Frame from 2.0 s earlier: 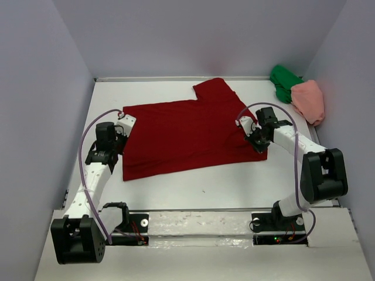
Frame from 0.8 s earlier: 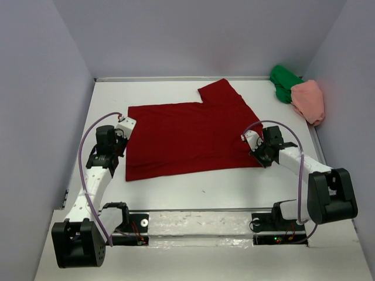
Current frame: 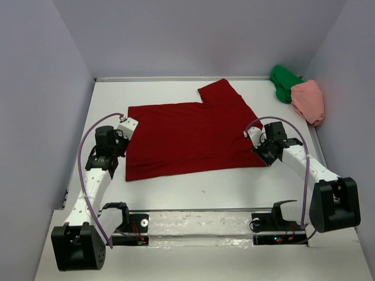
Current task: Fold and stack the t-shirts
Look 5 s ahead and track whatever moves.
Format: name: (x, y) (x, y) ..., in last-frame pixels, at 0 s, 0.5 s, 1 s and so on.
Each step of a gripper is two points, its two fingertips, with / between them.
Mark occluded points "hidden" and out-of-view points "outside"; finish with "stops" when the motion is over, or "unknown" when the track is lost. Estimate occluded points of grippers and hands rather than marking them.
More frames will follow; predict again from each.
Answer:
red t-shirt: (197, 133) (197, 133) (199, 135) (207, 138) stops
robot's left gripper: (121, 142)/(121, 142) (121, 142)/(121, 142) (121, 142)/(121, 142) (122, 143)/(122, 143) (125, 139)/(125, 139) (131, 113)/(135, 115) (136, 110)/(141, 111) (138, 110)/(142, 110) (141, 110)/(143, 110) (142, 111)/(142, 111) (143, 112)/(143, 112)
robot's right gripper: (263, 160)/(263, 160) (257, 155)/(257, 155) (262, 158)/(262, 158) (269, 163)/(269, 163) (259, 139)/(271, 129) (251, 110)/(263, 105) (255, 110)/(267, 106) (261, 109)/(273, 107) (261, 109)/(272, 106) (258, 109)/(268, 107) (253, 107)/(259, 106)

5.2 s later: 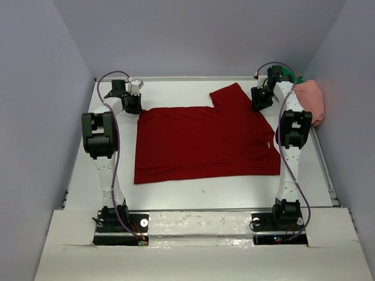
robot's right gripper: (252, 110)/(258, 109) (251, 108)/(258, 107) (249, 106)/(255, 105) (248, 104)/(253, 103) (250, 102)/(250, 102) (250, 102)/(250, 102) (253, 98)/(253, 98) (253, 99)/(253, 99) (256, 99)/(256, 99) (257, 101)/(257, 101) (259, 102)/(259, 102)

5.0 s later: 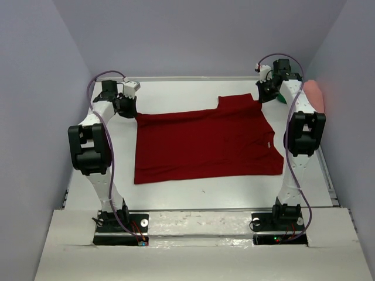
red t-shirt: (209, 141) (209, 145) (209, 147) (209, 148) (209, 149) (209, 149) (209, 149) (209, 150) stops
robot's left gripper: (138, 115)/(138, 115) (137, 119)/(137, 119) (137, 124)/(137, 124) (137, 131)/(137, 131) (137, 133)/(137, 133) (137, 131)/(137, 131) (136, 131)/(136, 131) (135, 135)/(135, 135) (134, 137)/(134, 137) (134, 141)/(134, 141) (131, 142)/(138, 145)
robot's right gripper: (259, 102)/(259, 102) (261, 108)/(261, 108) (262, 116)/(262, 116) (261, 125)/(261, 125) (261, 127)/(261, 127) (262, 125)/(262, 125) (263, 127)/(263, 127) (263, 131)/(263, 131) (263, 134)/(263, 134) (263, 137)/(263, 137) (259, 142)/(264, 140)

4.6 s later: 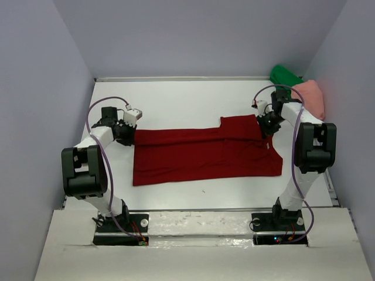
robot's left gripper: (134, 142)/(134, 142) (131, 142)/(138, 145) (119, 121)/(132, 126) (108, 131)/(123, 135) (105, 133)/(120, 137) (106, 133)/(121, 137) (107, 133)/(122, 136) (106, 131)/(121, 135) stops
robot's right gripper: (262, 138)/(262, 138) (259, 143)/(266, 139) (260, 116)/(269, 111) (245, 114)/(252, 110) (232, 117)/(238, 113) (232, 119)/(238, 115) (236, 118)/(236, 118) (239, 118)/(239, 118) (244, 115)/(244, 115) (244, 141)/(244, 141) (239, 162)/(243, 158)

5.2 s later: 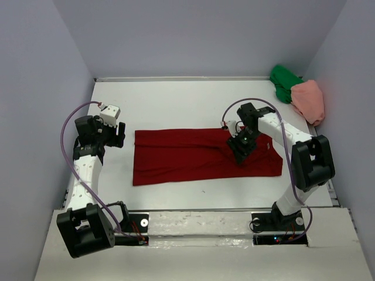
robot's right gripper: (237, 164)/(243, 158) (237, 150)/(241, 147) (237, 148)/(237, 147) (238, 151)/(238, 151) (235, 161)/(235, 161) (228, 169)/(229, 169) (229, 159)/(236, 150) (230, 158)/(237, 149) (235, 160)/(236, 158) (231, 164)/(231, 164) (226, 172)/(229, 169)

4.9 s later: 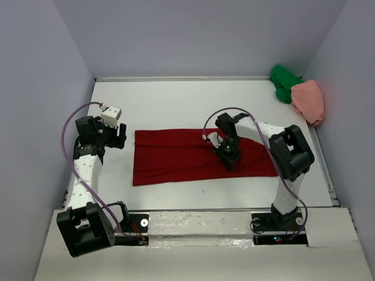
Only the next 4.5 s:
robot's right gripper: (227, 171)/(228, 169) (226, 173)/(231, 167) (233, 157)/(237, 152) (243, 152)/(246, 148) (244, 154)/(247, 150) (246, 152)/(246, 152) (250, 151)/(250, 151) (255, 160)/(255, 160) (258, 171)/(258, 171) (253, 171)/(265, 159)

